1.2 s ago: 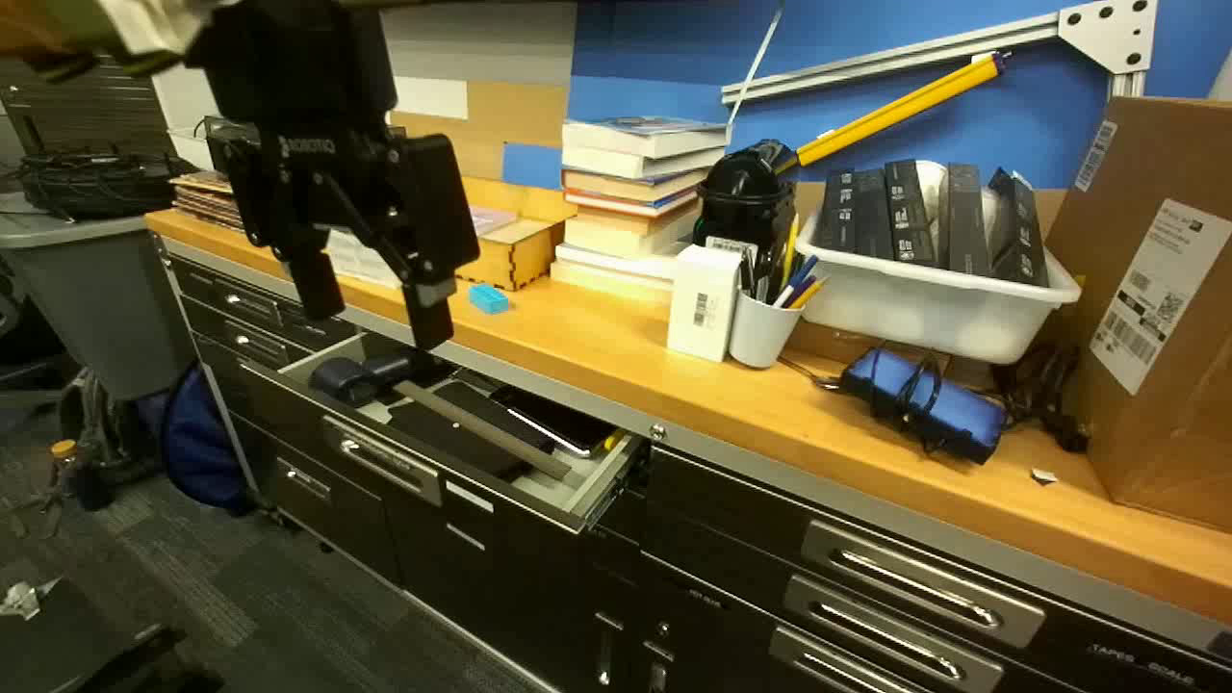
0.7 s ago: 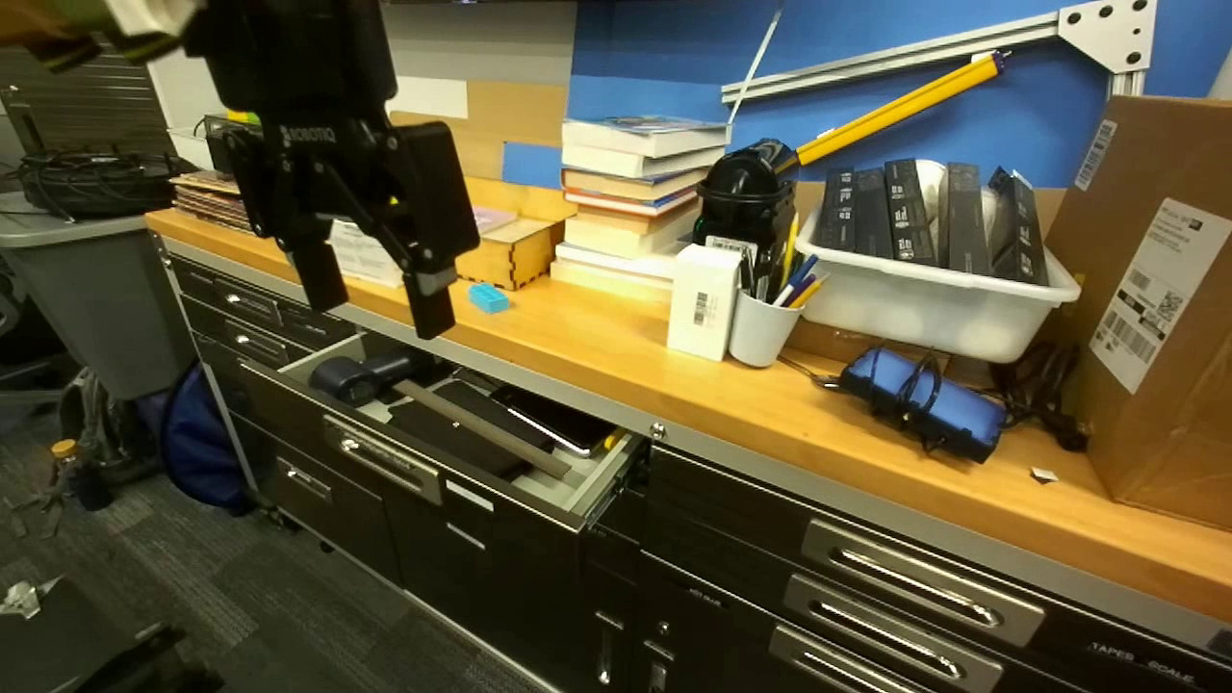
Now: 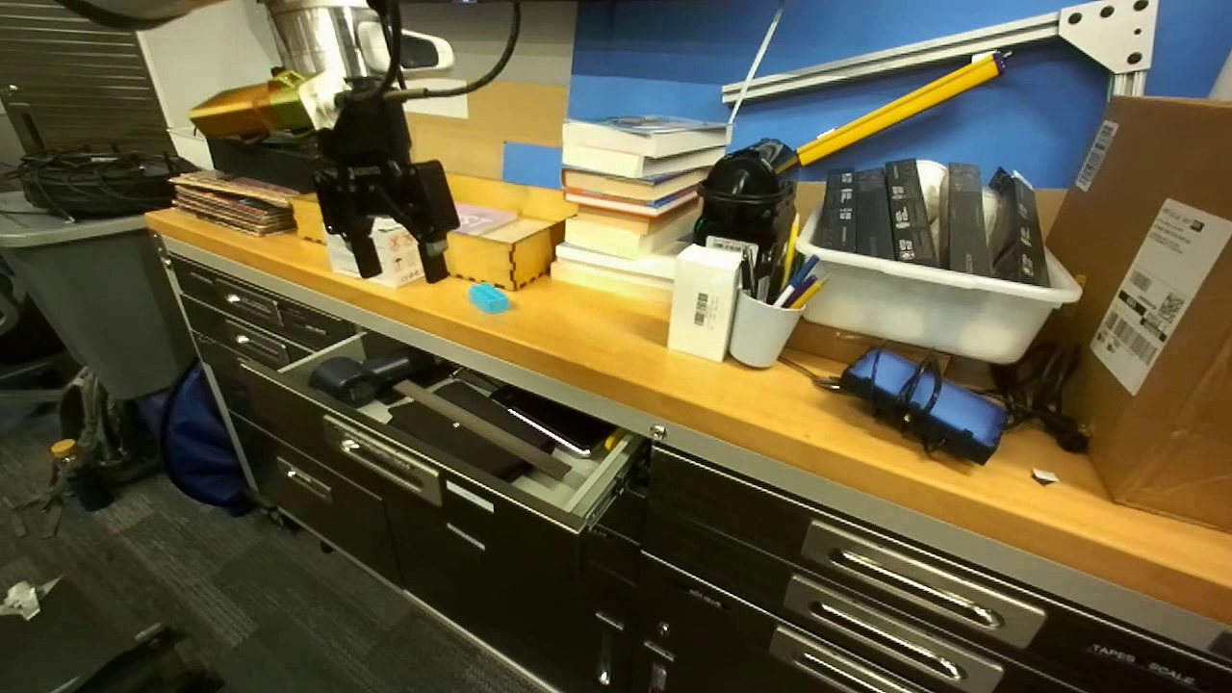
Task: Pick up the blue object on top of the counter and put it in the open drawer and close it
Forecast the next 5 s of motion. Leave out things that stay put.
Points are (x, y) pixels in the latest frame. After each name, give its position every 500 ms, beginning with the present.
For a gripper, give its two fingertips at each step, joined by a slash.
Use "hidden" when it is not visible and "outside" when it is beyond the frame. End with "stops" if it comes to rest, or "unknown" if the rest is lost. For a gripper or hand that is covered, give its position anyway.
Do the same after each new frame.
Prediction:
small blue block: (489, 298) (489, 298) (489, 298) (489, 298) (489, 298) (489, 298) (471, 331) (430, 390) (409, 422) (410, 435) hidden
gripper: (439, 280)/(377, 278) (455, 290)/(406, 282) (474, 295)/(429, 282) (503, 286)/(462, 277) (517, 298)/(478, 288) (514, 303)/(485, 295) (508, 330)/(479, 321) (448, 405)/(417, 394) (441, 414)/(402, 399) (438, 449)/(400, 435) (415, 488)/(371, 474)

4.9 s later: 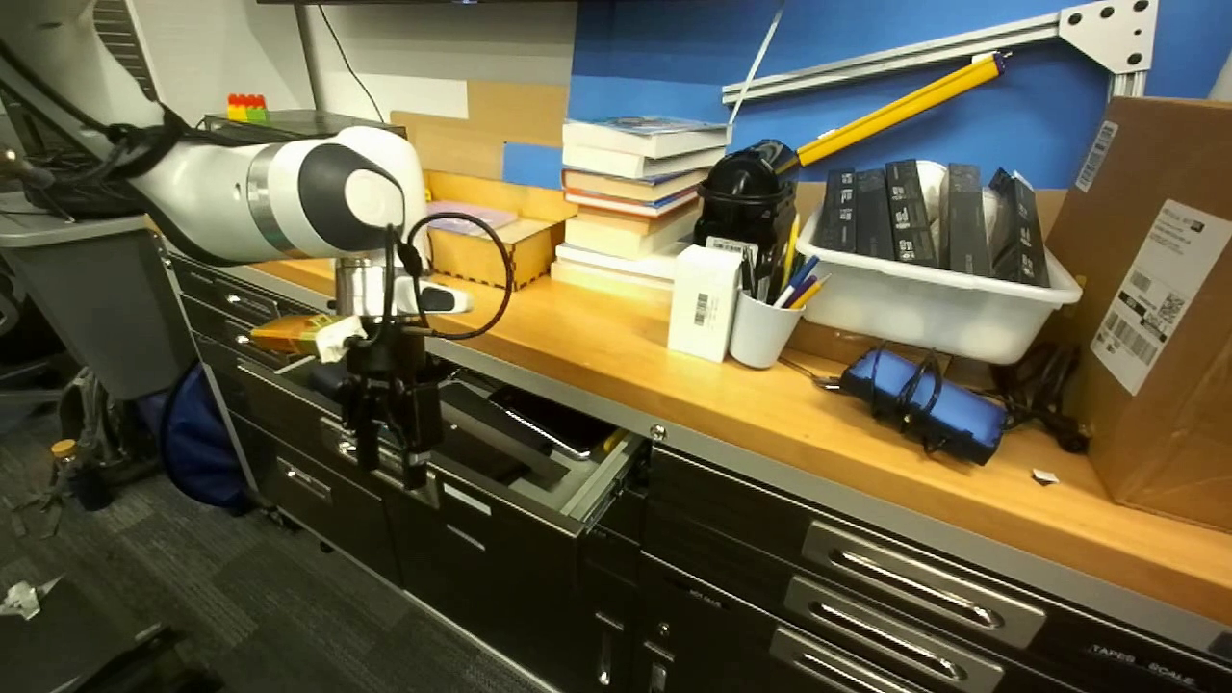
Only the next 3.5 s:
black drawer with metal handle: (454, 445) (466, 438) (479, 432) (489, 427) stops
gripper: (416, 486)/(372, 471) (427, 486)/(386, 469) (454, 442)/(420, 431) (460, 406)/(431, 397) (459, 393)/(432, 385) (439, 393)/(407, 391) (363, 337)/(309, 336) (358, 295)/(293, 282)

